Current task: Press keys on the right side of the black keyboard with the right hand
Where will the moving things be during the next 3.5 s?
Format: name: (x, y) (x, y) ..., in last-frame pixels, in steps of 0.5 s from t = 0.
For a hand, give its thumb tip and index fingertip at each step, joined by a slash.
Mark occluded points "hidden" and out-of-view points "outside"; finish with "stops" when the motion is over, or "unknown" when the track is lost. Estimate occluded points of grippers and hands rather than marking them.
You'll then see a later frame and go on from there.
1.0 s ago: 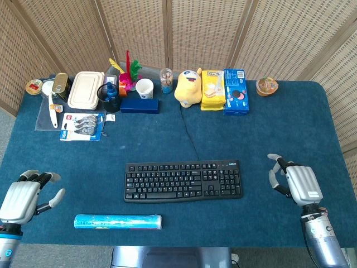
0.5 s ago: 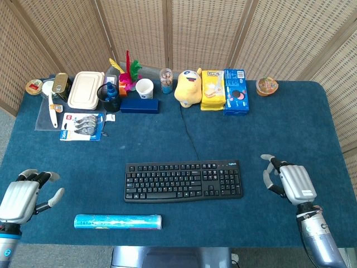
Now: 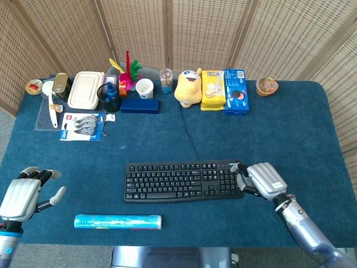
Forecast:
left robot hand: (65, 188)/(60, 175) (68, 188)/(62, 175) (68, 188)/(63, 175) (66, 188)/(61, 176) (65, 189)/(60, 176) (64, 189)/(59, 177) (61, 191)/(57, 179) (56, 193)/(52, 181)
right robot hand: (239, 175)/(231, 170) (226, 180)/(222, 176) (228, 184)/(225, 179) (228, 186)/(226, 181) (228, 186)/(226, 181) (228, 186)/(226, 180) (242, 176)/(240, 168) (267, 170)/(264, 158)

